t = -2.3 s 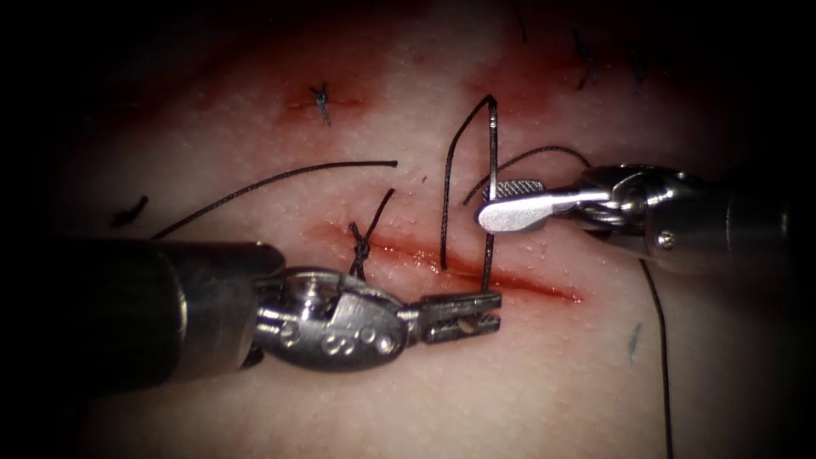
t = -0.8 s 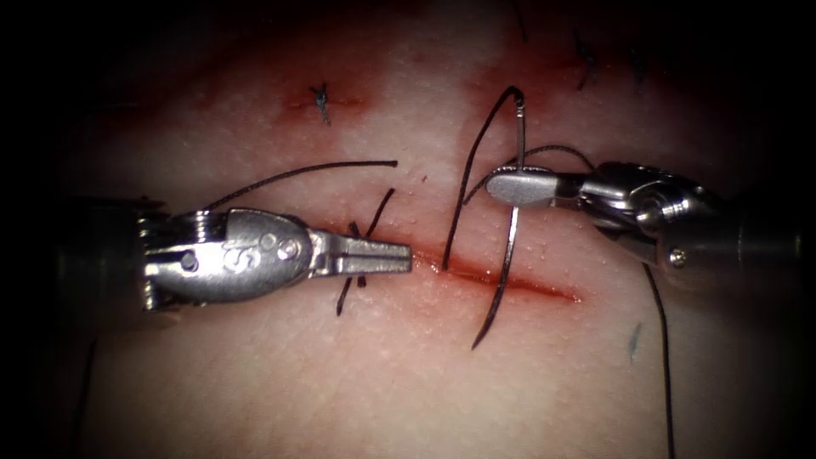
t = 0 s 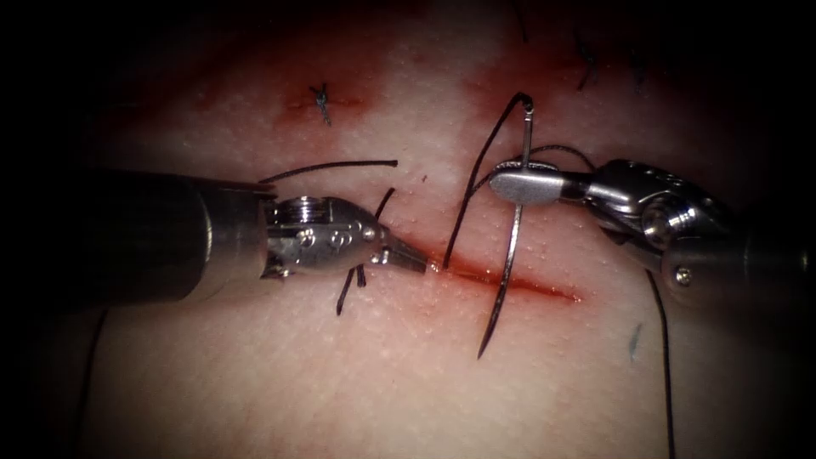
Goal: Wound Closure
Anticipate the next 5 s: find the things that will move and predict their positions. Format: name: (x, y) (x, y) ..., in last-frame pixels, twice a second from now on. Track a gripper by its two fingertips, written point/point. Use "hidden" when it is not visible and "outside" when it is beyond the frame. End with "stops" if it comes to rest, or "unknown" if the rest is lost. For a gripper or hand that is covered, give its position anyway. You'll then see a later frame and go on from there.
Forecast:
curved suture needle: (515, 235) (510, 241) (488, 259) (480, 238) (472, 219) (465, 215) (448, 232) (450, 233) (456, 229) (449, 232) (442, 236)
black suture thread: (476, 201) (474, 204) (469, 207) (464, 207) (459, 207) (459, 208) (454, 215) (444, 215) (436, 214) (431, 216) (429, 217)
left gripper: (426, 261)/(425, 270) (428, 269)/(426, 277) (418, 273)/(414, 280) (420, 264)/(404, 289) (421, 258)/(396, 297) (412, 261)/(393, 299) (416, 254)/(390, 296) (411, 277)/(394, 354) (418, 322)/(410, 405) (416, 347)/(410, 418) (407, 357)/(401, 426)
right gripper: (492, 173)/(490, 185) (487, 177)/(485, 190) (467, 176)/(465, 195) (474, 148)/(467, 169) (478, 125)/(467, 147) (474, 124)/(463, 145) (449, 153)/(438, 174) (449, 153)/(439, 175) (456, 145)/(446, 168) (441, 147)/(434, 170) (426, 155)/(421, 178)

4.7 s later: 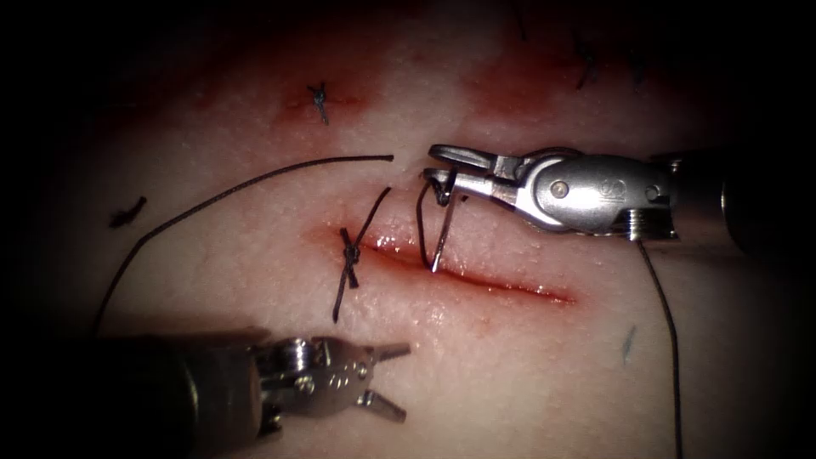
curved suture needle: (444, 235) (441, 237) (441, 235) (440, 236) (436, 251) (429, 260) (421, 270) (413, 286) (397, 326) (426, 286) (436, 269)
black suture thread: (430, 217) (429, 217) (428, 216) (428, 215) (426, 217) (424, 219) (422, 221) (420, 225) (416, 234) (422, 223) (425, 219)
left gripper: (411, 348)/(404, 417) (405, 363)/(399, 432) (404, 371)/(398, 439) (401, 375)/(395, 442) (389, 379)/(382, 446) (389, 381)/(382, 448) (389, 383)/(382, 449) (384, 384)/(376, 449) (358, 377)/(351, 442) (377, 342)/(370, 389) (402, 323)/(391, 377)
right gripper: (430, 150)/(423, 173) (423, 158)/(420, 181) (422, 158)/(420, 179) (423, 159)/(419, 179) (418, 173)/(414, 192) (409, 184)/(406, 204) (400, 195)/(398, 215) (391, 216)/(389, 236) (381, 277)/(376, 293) (459, 253)/(458, 283) (493, 238)/(495, 273)

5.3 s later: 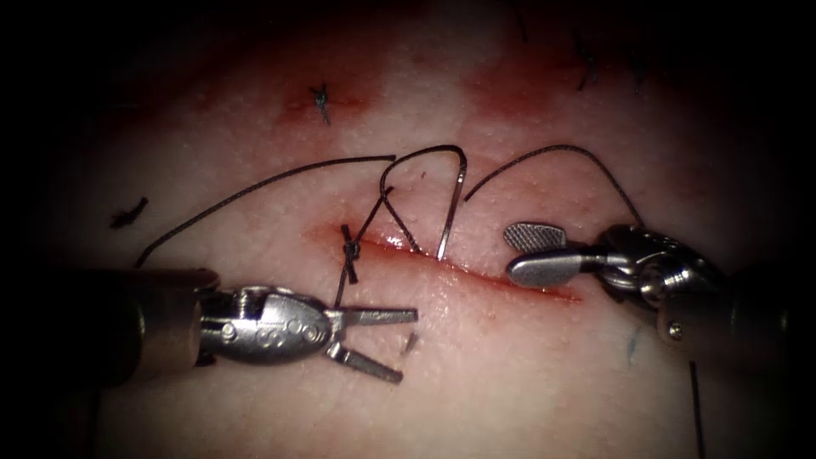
curved suture needle: (437, 265) (425, 291) (407, 352) (392, 423) (321, 401) (165, 333) (98, 215) (105, 145) (130, 88) (126, 70) (115, 61)
black suture thread: (426, 219) (426, 232) (426, 245) (425, 253) (418, 253) (405, 253) (392, 276) (389, 265) (389, 246) (395, 249) (403, 257)
left gripper: (417, 315)/(402, 377) (420, 332)/(410, 369) (417, 388)/(408, 402) (409, 455)/(396, 457) outside (72, 376)/(67, 393) (63, 218)/(58, 229) (91, 142)/(86, 152) (128, 87)/(124, 97) (134, 70)/(130, 79) (132, 61)/(129, 70)
right gripper: (504, 233)/(507, 269) (499, 252)/(503, 306) (482, 280)/(490, 351) (442, 309)/(453, 387) (406, 322)/(411, 378) (389, 348)/(388, 367) (384, 386)/(382, 444) (390, 382)/(388, 426) (399, 366)/(396, 384) (402, 352)/(398, 390) (404, 338)/(399, 408)

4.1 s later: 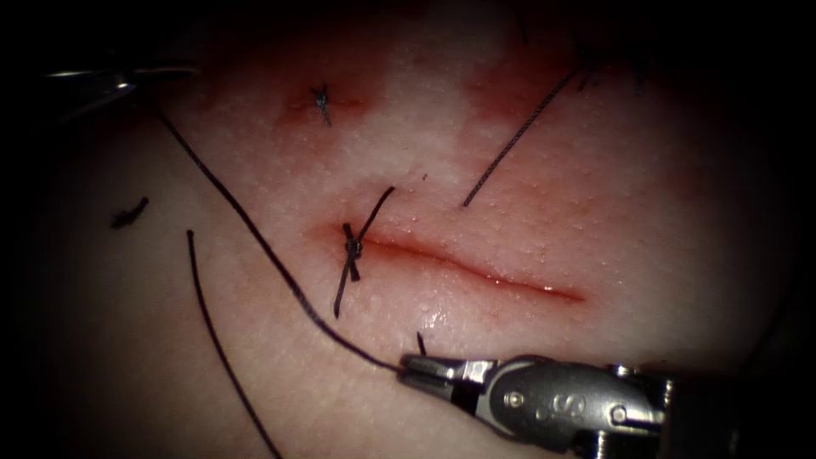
curved suture needle: (135, 77) (124, 68) (113, 59) (111, 55) (112, 56) (114, 56) (115, 56) (122, 57) (128, 59) stops
black suture thread: (389, 242) (397, 250) (405, 258) (414, 237) (415, 265) (408, 289) (406, 289) (406, 276) (413, 254) (410, 262) (398, 279)
left gripper: (135, 77)/(131, 85) (134, 68)/(130, 77) (132, 59)/(129, 68) (134, 56)/(134, 66) (137, 56)/(137, 66) (139, 57)/(140, 67) (140, 58)/(142, 68) (146, 61)/(150, 71) (152, 63)/(155, 74) stops
right gripper: (400, 363)/(398, 376) (402, 349)/(398, 394) (405, 335)/(399, 411) (398, 317)/(395, 350) outside (325, 456)/(329, 457) (378, 383)/(381, 435) (409, 309)/(411, 389) (404, 320)/(403, 348) (398, 360)/(397, 375) (380, 408)/(379, 425)

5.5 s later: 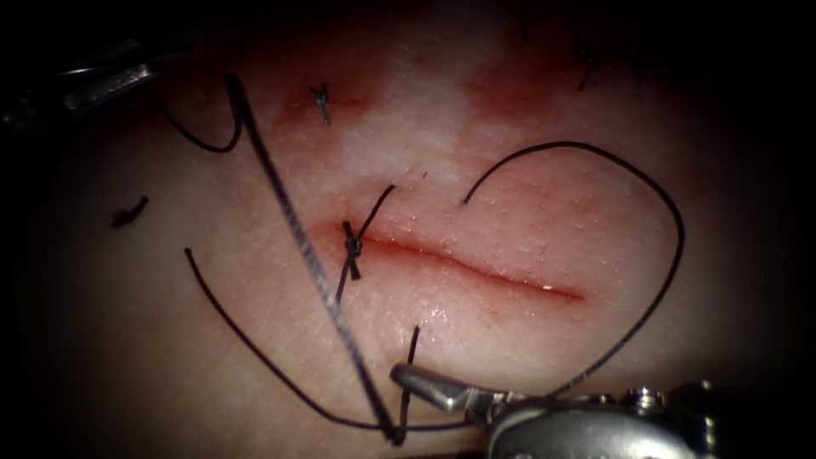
black suture thread: (395, 268) (393, 259) (395, 261) (398, 260) (411, 255) (403, 274) (474, 236) (485, 229) (495, 227) (505, 225) (509, 222)
right gripper: (393, 372)/(393, 457) (455, 301)/(444, 407) (441, 287)/(437, 377) (389, 321)/(390, 390) (379, 413)/(379, 431) outside (439, 351)/(444, 437) (459, 295)/(459, 375) (503, 287)/(502, 382) (546, 280)/(545, 389) (567, 276)/(565, 391)

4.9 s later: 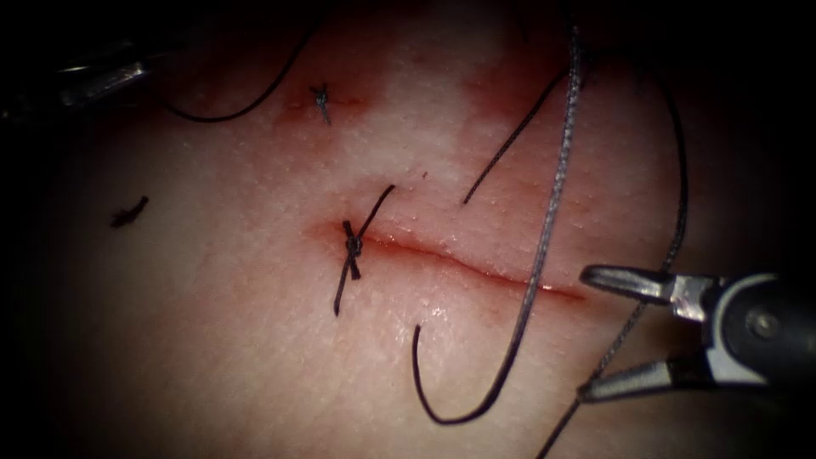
black suture thread: (513, 223) (497, 217) (482, 211) (468, 207) (464, 209) (459, 210) (485, 204) (500, 214) (503, 207) (507, 200) (510, 194)
right gripper: (581, 274)/(580, 394) (509, 286)/(506, 380) (436, 298)/(432, 367) (376, 319)/(372, 365) (371, 378)/(368, 409) (366, 437)/(365, 453) (381, 384)/(388, 457) (436, 289)/(433, 370) outside outside outside

